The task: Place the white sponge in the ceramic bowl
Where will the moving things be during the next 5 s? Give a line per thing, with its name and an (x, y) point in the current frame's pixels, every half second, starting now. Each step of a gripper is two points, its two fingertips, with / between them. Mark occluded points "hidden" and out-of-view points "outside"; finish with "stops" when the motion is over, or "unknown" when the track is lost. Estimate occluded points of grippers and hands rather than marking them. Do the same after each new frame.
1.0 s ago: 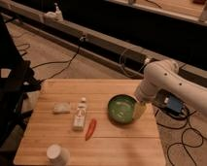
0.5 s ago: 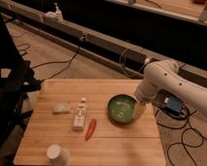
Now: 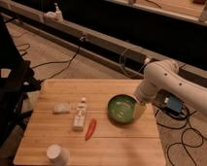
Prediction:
robot's right gripper: (135, 117)/(135, 96) (135, 117)/(135, 96) (135, 117)/(135, 96) (130, 113)/(130, 93) (104, 106)/(103, 85) (96, 106)/(95, 85) (92, 107)/(91, 87) (79, 106)/(79, 88) (67, 112)/(66, 94) (67, 111)/(66, 93) (63, 111)/(62, 94)

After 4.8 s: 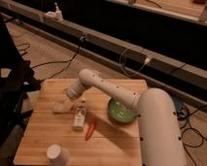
white sponge: (62, 108) (61, 108) (60, 107) (62, 105) (64, 100) (72, 93) (87, 90) (97, 90) (103, 89) (112, 90) (117, 96)
robot's right gripper: (64, 111)/(63, 94) (61, 111)/(60, 95) (60, 110)/(59, 98) (61, 105)/(61, 103) (62, 100)/(62, 99) (69, 90)/(69, 89) (85, 87)/(85, 86) (100, 89)/(100, 88) (100, 89)/(101, 88) (113, 89)/(114, 88) (118, 99)/(124, 93)

